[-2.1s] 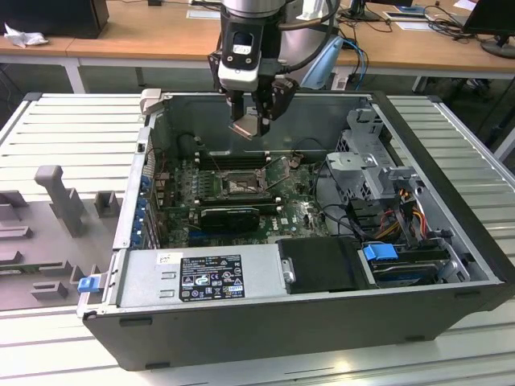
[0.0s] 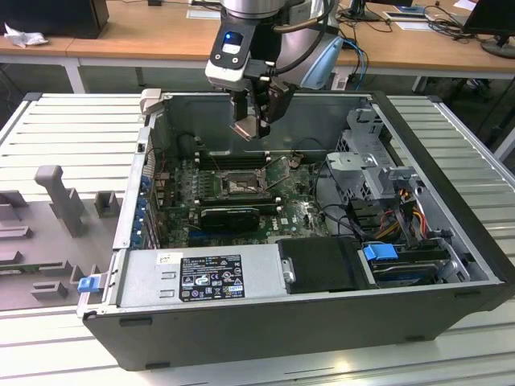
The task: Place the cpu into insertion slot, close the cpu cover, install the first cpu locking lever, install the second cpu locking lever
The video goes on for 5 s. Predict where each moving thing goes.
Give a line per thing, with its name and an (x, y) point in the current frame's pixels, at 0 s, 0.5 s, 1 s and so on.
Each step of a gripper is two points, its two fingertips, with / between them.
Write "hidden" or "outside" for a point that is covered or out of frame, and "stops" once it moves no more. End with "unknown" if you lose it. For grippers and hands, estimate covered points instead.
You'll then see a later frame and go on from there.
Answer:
square silver CPU: (249, 127) (250, 128) (251, 128) (251, 129) (252, 129) (252, 130) (253, 132) (252, 135) (252, 138) stops
gripper: (260, 137)/(243, 123) (260, 137)/(244, 123) (260, 138)/(245, 123) (260, 139)/(246, 123) (259, 139)/(247, 124) (258, 141)/(250, 125) (258, 143)/(250, 126) (258, 147)/(250, 130) (257, 149)/(250, 132) stops

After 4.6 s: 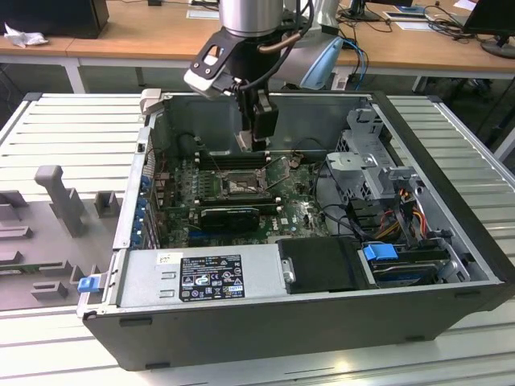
square silver CPU: (252, 140) (252, 142) (251, 144) (251, 146) (251, 148) (251, 152) (250, 156) (249, 160) (249, 164) (248, 167) (247, 171)
gripper: (257, 151)/(249, 134) (257, 152)/(249, 135) (257, 154)/(249, 137) (257, 156)/(249, 139) (257, 158)/(249, 141) (256, 162)/(249, 145) (255, 166)/(250, 149) (255, 168)/(250, 150) (253, 175)/(250, 158) (252, 178)/(249, 161) (248, 184)/(246, 167)

